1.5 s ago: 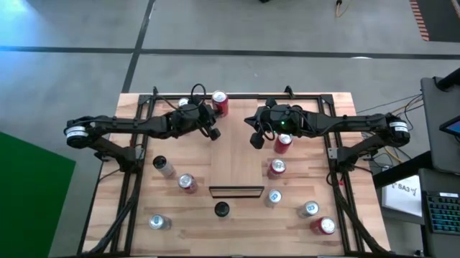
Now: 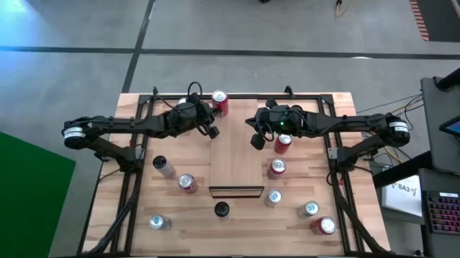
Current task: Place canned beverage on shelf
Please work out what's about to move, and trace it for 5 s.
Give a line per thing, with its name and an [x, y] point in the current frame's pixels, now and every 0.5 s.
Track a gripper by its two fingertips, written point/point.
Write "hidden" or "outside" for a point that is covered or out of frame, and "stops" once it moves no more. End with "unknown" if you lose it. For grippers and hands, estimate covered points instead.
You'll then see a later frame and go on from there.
robot's right gripper: [246, 122]/[246, 121] [246, 121]/[246, 121] [247, 122]/[247, 122] [246, 122]/[246, 122] [246, 122]/[246, 122] [246, 122]/[246, 122] [243, 106]/[243, 106] [237, 95]/[237, 95] [233, 93]/[233, 93] stops

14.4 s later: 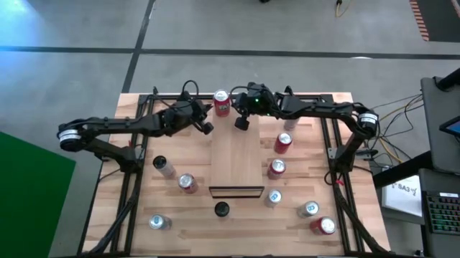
robot's left gripper: [211, 106]/[211, 106] [215, 113]/[215, 113] [215, 110]/[215, 110] [213, 109]/[213, 109] [214, 107]/[214, 107] [213, 107]/[213, 107] [215, 115]/[215, 115] [216, 110]/[216, 110] [213, 106]/[213, 106] [218, 116]/[218, 116] [219, 115]/[219, 115]
robot's right gripper: [232, 105]/[233, 105] [231, 99]/[231, 99] [230, 105]/[230, 105] [233, 103]/[233, 103] [230, 99]/[230, 99] [232, 103]/[232, 103] [234, 100]/[234, 99] [234, 100]/[234, 100] [233, 101]/[233, 101] [232, 109]/[232, 109] [225, 110]/[225, 110]

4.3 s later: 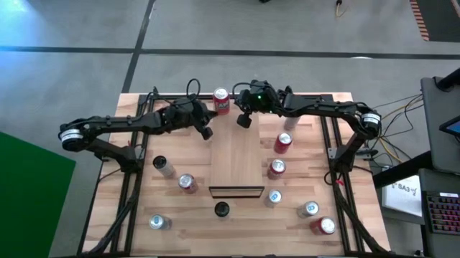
robot's left gripper: [217, 114]/[217, 114] [219, 116]/[219, 116] [218, 112]/[218, 112] [218, 110]/[218, 110] [217, 110]/[217, 110] [222, 118]/[222, 118] [221, 111]/[221, 111] [219, 108]/[219, 108] [220, 109]/[220, 109] [220, 119]/[220, 119] [223, 130]/[223, 130]
robot's right gripper: [235, 103]/[235, 103] [226, 111]/[226, 111] [224, 109]/[224, 109] [224, 108]/[224, 108] [226, 109]/[226, 109] [234, 102]/[234, 102] [235, 101]/[235, 101] [235, 101]/[235, 101] [237, 99]/[237, 99] [242, 112]/[242, 112] [248, 143]/[248, 143]

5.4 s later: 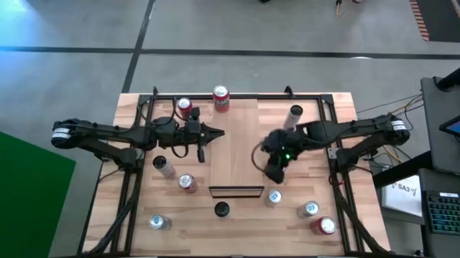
slim silver can: [308, 210] [308, 210] [308, 210] [308, 210] [308, 210] hidden hidden hidden hidden hidden [296, 175]
robot's right gripper: [264, 172]/[265, 172] [309, 188]/[309, 188] [319, 200]/[319, 200] [320, 208]/[320, 207] [312, 209]/[322, 201] [306, 211]/[321, 200] [305, 211]/[320, 201] [303, 213]/[317, 203] [305, 210]/[314, 204] [315, 201]/[324, 195] [302, 173]/[310, 167]

